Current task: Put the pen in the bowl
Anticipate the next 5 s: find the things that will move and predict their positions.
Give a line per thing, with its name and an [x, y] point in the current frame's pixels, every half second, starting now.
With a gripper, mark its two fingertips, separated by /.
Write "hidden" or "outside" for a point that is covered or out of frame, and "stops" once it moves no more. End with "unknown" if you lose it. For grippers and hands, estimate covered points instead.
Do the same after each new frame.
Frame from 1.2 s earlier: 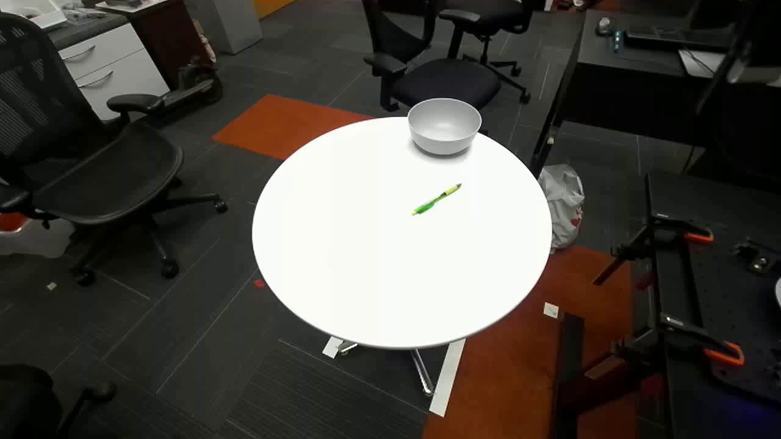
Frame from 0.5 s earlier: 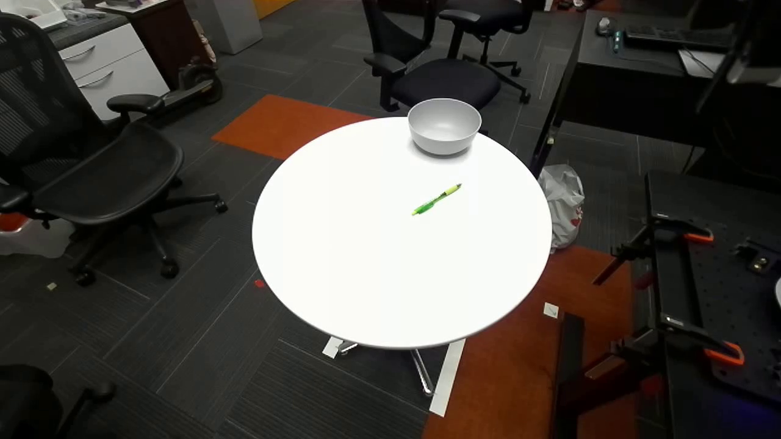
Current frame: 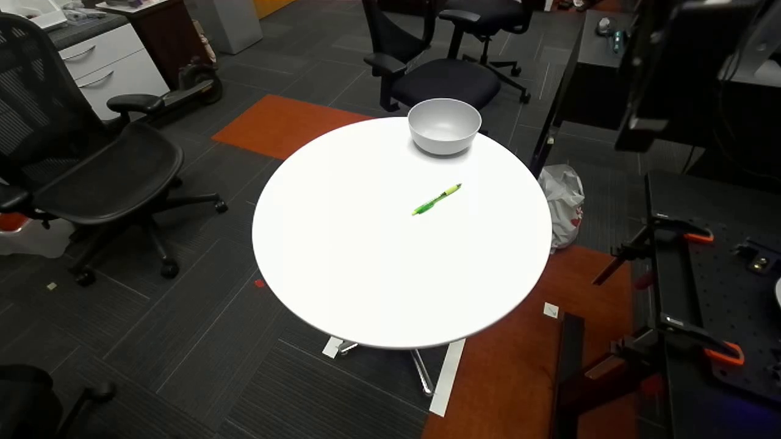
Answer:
gripper: [632, 71]/[635, 139] [523, 134]/[521, 186] [514, 135]/[513, 184] [472, 121]/[474, 171] [452, 134]/[469, 177] [451, 153]/[473, 189] [444, 163]/[470, 194] [437, 176]/[463, 205] [432, 180]/[455, 208] [432, 188]/[446, 207] [434, 193]/[436, 196]

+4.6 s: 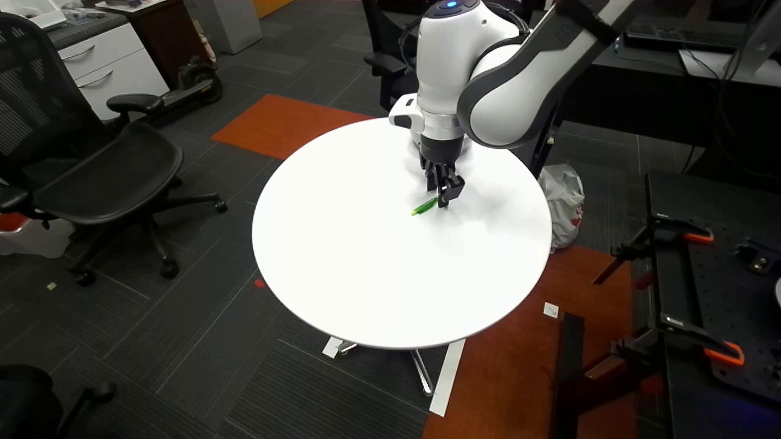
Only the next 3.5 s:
green pen: [436, 200] [431, 192] [437, 147] [444, 100] [449, 91] [449, 115] [443, 131] [442, 137]
gripper: [432, 189]/[443, 204] [433, 191]/[435, 195] [417, 141]/[418, 145] [438, 76]/[437, 80] [451, 91]/[450, 95] [456, 107]/[451, 116] [461, 94]/[447, 122] unknown

